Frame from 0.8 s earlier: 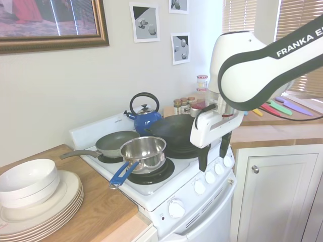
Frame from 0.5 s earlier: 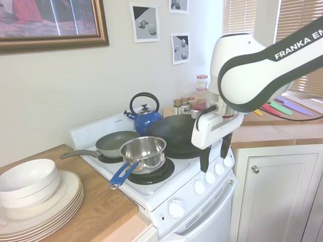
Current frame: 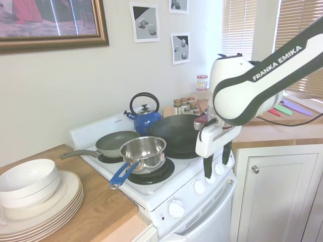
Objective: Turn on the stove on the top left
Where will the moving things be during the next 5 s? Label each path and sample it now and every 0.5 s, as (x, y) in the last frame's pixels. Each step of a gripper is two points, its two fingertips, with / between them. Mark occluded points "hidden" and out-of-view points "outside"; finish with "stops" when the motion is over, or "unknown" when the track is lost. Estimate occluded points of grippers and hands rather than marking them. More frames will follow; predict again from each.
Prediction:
gripper: (223, 164)/(210, 175) (223, 165)/(212, 175) (219, 168)/(215, 172) (216, 171)/(216, 171) (216, 171)/(216, 171) (215, 170)/(215, 170) (213, 173)/(213, 173) (212, 173)/(212, 173) (210, 173)/(210, 173) (208, 174)/(208, 174) (207, 176)/(207, 176)

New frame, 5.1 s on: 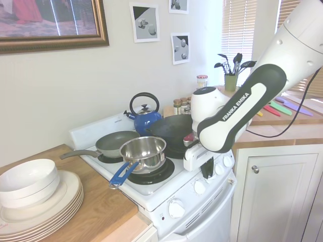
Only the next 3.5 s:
gripper: (207, 176)/(207, 176) (206, 177)/(206, 177) (209, 182)/(209, 182) (211, 186)/(211, 186) (211, 186)/(211, 186) (216, 182)/(216, 182) (217, 177)/(214, 179) (218, 171)/(209, 177)

